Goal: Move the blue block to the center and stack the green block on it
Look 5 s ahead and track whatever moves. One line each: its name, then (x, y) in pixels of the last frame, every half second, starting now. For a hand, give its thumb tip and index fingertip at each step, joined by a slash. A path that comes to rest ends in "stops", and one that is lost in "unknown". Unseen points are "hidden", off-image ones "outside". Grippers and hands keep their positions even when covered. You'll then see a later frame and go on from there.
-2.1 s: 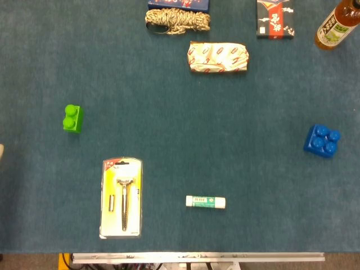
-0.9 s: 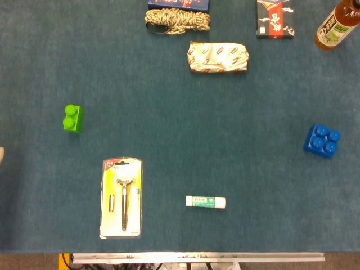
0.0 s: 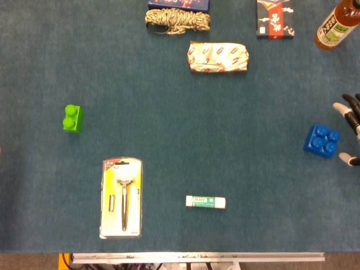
blue block: (322, 141) (322, 141) (322, 141) (325, 137) (328, 136) (328, 136) (327, 136) (325, 134) (321, 131) (304, 117) (279, 105)
right robot hand: (340, 155)/(335, 105) (327, 160)/(316, 112) (324, 158)/(312, 111) (328, 152)/(318, 104) (337, 148)/(329, 99) (336, 150)/(329, 108) (334, 150)/(330, 116) (330, 148)/(328, 118) (325, 146)/(325, 115) (308, 133)/(308, 101) (283, 120)/(283, 87)

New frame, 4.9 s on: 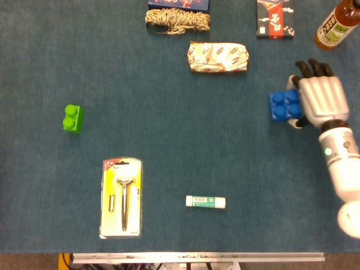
blue block: (286, 105) (254, 102) (226, 106) (209, 109) (202, 111) (192, 113) (190, 113) (192, 107) stops
right robot hand: (289, 120)/(289, 88) (258, 118)/(258, 86) (228, 121)/(231, 91) (211, 125)/(216, 94) (202, 126)/(210, 95) (193, 128)/(200, 97) (191, 128)/(198, 97) (191, 122)/(200, 83) (191, 115)/(198, 67) (201, 118)/(204, 68) (254, 113)/(253, 59)

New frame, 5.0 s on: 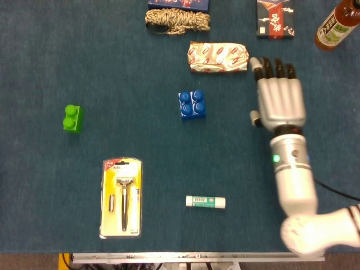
green block: (73, 119) (73, 119) (73, 119) (73, 119) (73, 119) (73, 119) (73, 119) (73, 119) (73, 119) (71, 119) (66, 121)
left robot hand: outside outside (4, 150)/(5, 118) (29, 146)/(29, 101) (50, 141)/(50, 96) (70, 134)/(71, 91) (82, 133)/(84, 91) (87, 130)/(87, 88) (86, 129)/(86, 87) (76, 130)/(75, 88) (63, 130)/(60, 89)
right robot hand: (254, 113)/(253, 59) (295, 113)/(287, 58) (334, 138)/(317, 86) outside outside outside outside outside outside outside outside

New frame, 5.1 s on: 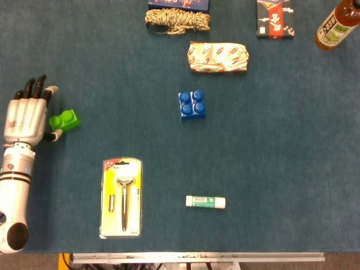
green block: (65, 121) (61, 120) (61, 120) (61, 120) (62, 119) (66, 118) (84, 109) (117, 101) (145, 92) (159, 91) (175, 92)
left robot hand: (61, 130)/(57, 89) (54, 128)/(49, 90) (61, 127)/(58, 102) (59, 127)/(55, 108) (59, 126)/(55, 110) (63, 126)/(59, 110) (80, 117)/(77, 100) (112, 109)/(111, 92) (141, 100)/(139, 83) (155, 98)/(151, 81) (171, 100)/(167, 83)

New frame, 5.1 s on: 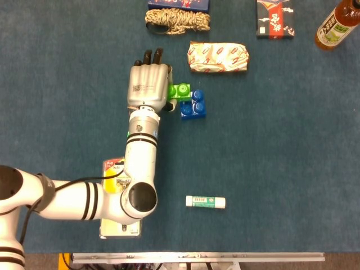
green block: (178, 93) (186, 96) (191, 93) (192, 95) (193, 96) (192, 99) stops
left robot hand: (174, 100)/(170, 83) (182, 103)/(179, 86) (188, 101)/(184, 83) (188, 103)/(185, 86) (190, 105)/(187, 87) (189, 107)/(187, 89) (190, 109)/(189, 87) (186, 111)/(189, 74) (171, 111)/(174, 74) (122, 114)/(126, 78) (64, 134)/(71, 100)

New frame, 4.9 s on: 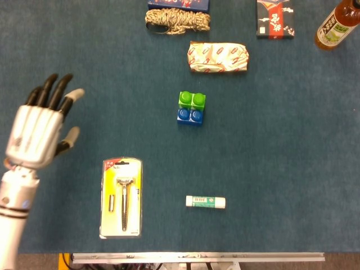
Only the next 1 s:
left robot hand: (76, 129)/(83, 92) (35, 144)/(38, 118) (20, 142)/(21, 122)

